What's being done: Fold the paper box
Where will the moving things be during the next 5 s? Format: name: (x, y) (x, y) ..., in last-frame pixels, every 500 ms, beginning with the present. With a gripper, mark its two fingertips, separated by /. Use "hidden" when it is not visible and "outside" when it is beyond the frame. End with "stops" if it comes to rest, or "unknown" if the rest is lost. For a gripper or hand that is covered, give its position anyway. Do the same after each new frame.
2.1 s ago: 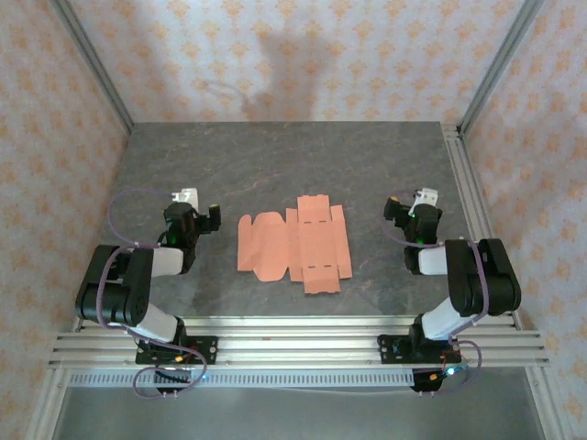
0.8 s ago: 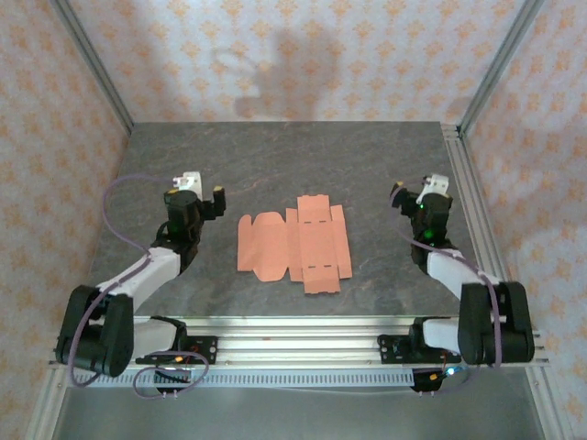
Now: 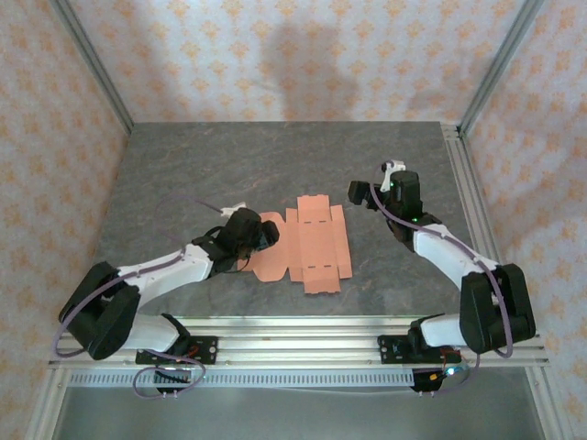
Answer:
robot's left gripper: (252, 238)/(273, 230) (251, 247)/(269, 238) (249, 243)/(267, 234) (252, 248)/(270, 238) (253, 249)/(270, 238) (252, 250)/(271, 239) (265, 236)/(288, 227) (287, 245)/(297, 242) stops
robot's right gripper: (355, 185)/(384, 187) (351, 184)/(380, 187) (354, 208)/(374, 218) (344, 225)/(354, 233) (339, 228)/(345, 234) (346, 232)/(346, 232) (350, 231)/(350, 231) (347, 229)/(352, 231) (344, 225)/(353, 229) (345, 233)/(345, 233) (346, 234)/(346, 234)

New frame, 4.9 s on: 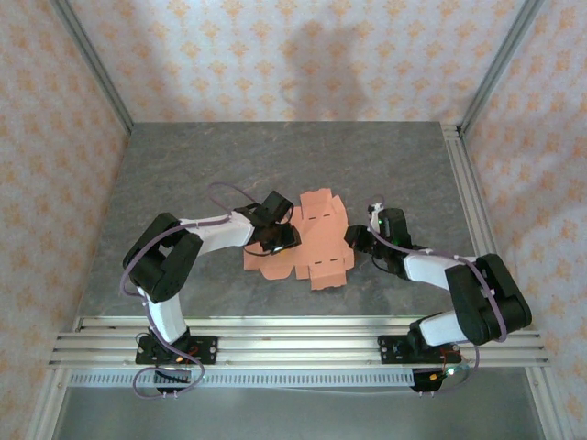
salmon-pink paper box: (302, 241) (301, 242) (301, 242) (303, 238) (304, 235) (310, 229) (306, 233) (297, 235) (290, 234) stops
robot's left gripper: (287, 247)/(296, 243) (286, 247)/(296, 244) (286, 247)/(296, 244) (275, 242)/(294, 236) (242, 238)/(266, 227) (231, 241)/(255, 228) (236, 239)/(260, 226) (248, 201)/(273, 194) (275, 171)/(296, 173) (310, 169)/(332, 170) (306, 186)/(327, 186)
robot's right gripper: (345, 233)/(346, 233) (345, 241)/(347, 241) (344, 241)/(346, 242) (347, 236)/(347, 236) (345, 226)/(345, 226) (350, 223)/(350, 223) (353, 226)/(353, 226) (340, 223)/(340, 223) (330, 220)/(330, 220) stops

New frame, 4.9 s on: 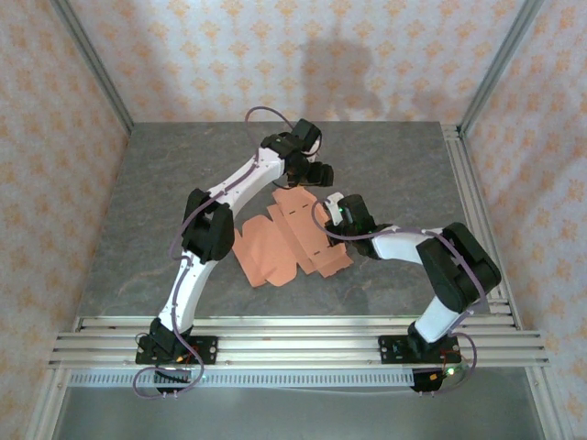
robot's left gripper: (307, 183)/(327, 183) (306, 189)/(326, 189) (304, 184)/(328, 183) (303, 177)/(326, 178) (300, 188)/(321, 189) (306, 193)/(322, 193) (308, 193)/(320, 192) (311, 193)/(319, 191) (312, 192)/(320, 190) (311, 192)/(322, 189) (280, 179)/(310, 172)
robot's right gripper: (330, 223)/(330, 223) (329, 221)/(330, 221) (326, 220)/(326, 220) (322, 216)/(322, 216) (322, 216)/(322, 216) (322, 214)/(322, 214) stops

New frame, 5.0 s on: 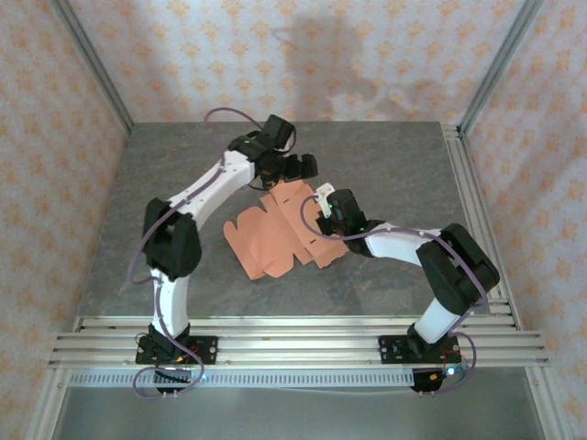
robot's left gripper: (281, 180)/(311, 173) (245, 182)/(269, 176) (259, 193)/(280, 187) (267, 198)/(283, 194) (277, 203)/(292, 202) (280, 211)/(291, 210) (282, 219)/(294, 218) (283, 214)/(295, 213) (276, 199)/(294, 196) (259, 189)/(282, 185) (258, 191)/(280, 187)
robot's right gripper: (324, 210)/(324, 210) (326, 208)/(326, 208) (324, 209)/(324, 209) (324, 210)/(324, 210) (325, 213)/(325, 213) (325, 213)/(325, 213) (326, 217)/(326, 217) (327, 216)/(327, 216) (328, 216)/(328, 216) (320, 213)/(322, 213) (321, 222)/(323, 222)

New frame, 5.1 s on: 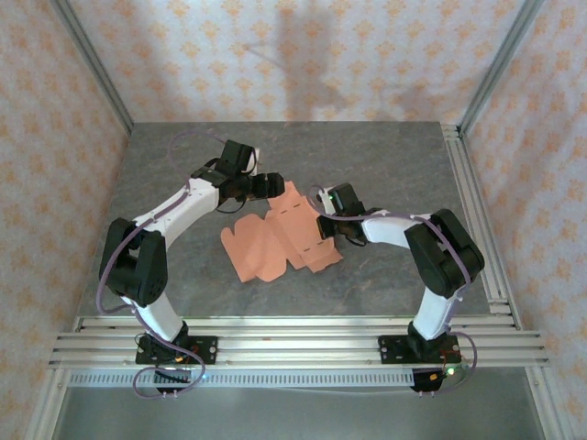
robot's left gripper: (258, 191)/(280, 187) (256, 191)/(279, 186) (241, 195)/(269, 187) (225, 193)/(252, 181) (218, 191)/(243, 175) (222, 177)/(247, 163) (229, 167)/(250, 159) (247, 181)/(264, 177) (254, 197)/(271, 194) (248, 210)/(266, 207) (245, 211)/(264, 211)
robot's right gripper: (321, 223)/(322, 223) (321, 226)/(322, 226) (323, 221)/(324, 221) (322, 216)/(322, 216) (321, 204)/(321, 203) (313, 202)/(313, 202) (311, 203)/(311, 203) stops

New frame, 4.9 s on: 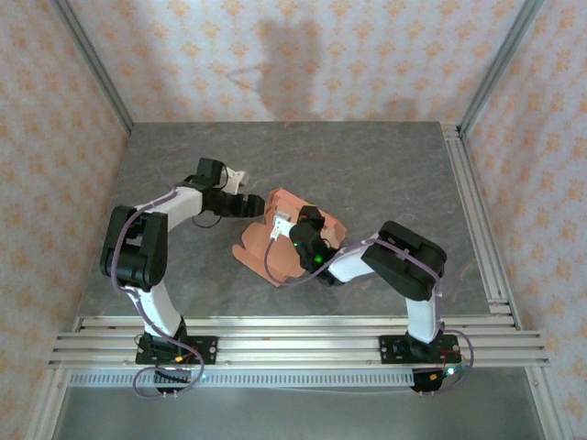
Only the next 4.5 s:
robot's left gripper: (245, 209)/(264, 209) (247, 210)/(265, 211) (248, 212)/(267, 214) (253, 213)/(269, 214) (258, 211)/(271, 212) (262, 209)/(275, 212) stops

